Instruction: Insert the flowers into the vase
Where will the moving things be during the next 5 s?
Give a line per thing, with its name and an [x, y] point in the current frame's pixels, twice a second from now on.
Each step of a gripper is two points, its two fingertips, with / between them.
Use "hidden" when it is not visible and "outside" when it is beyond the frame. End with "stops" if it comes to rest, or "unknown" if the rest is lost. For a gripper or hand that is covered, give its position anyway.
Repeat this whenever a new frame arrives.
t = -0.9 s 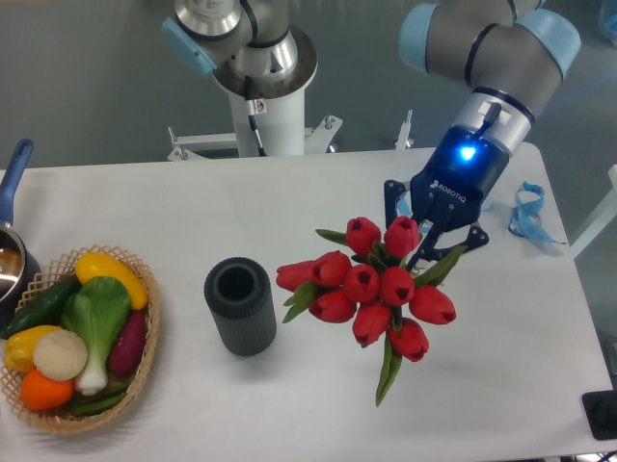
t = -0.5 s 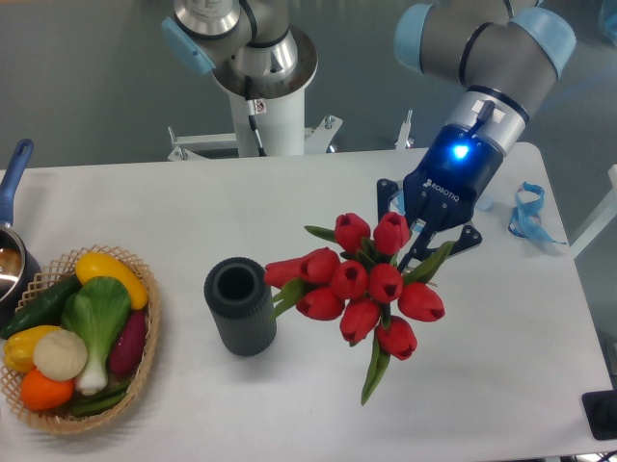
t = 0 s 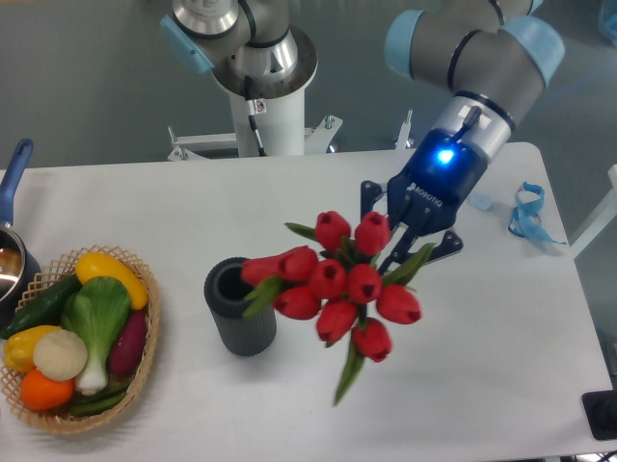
red tulip bouquet: [337, 288] [257, 275] [232, 235] [207, 194] [200, 201] [198, 221] [197, 244] [195, 263] [194, 271] [205, 287] [217, 286]
gripper: [374, 280]/[368, 276] [301, 290]/[295, 284] [247, 239]/[243, 234] [229, 222]/[224, 217] [233, 239]/[228, 234] [228, 250]/[224, 245] [226, 263]/[222, 258] [227, 279]/[224, 274] [229, 284]/[225, 278] [243, 293]/[226, 271] [271, 299]/[234, 254]

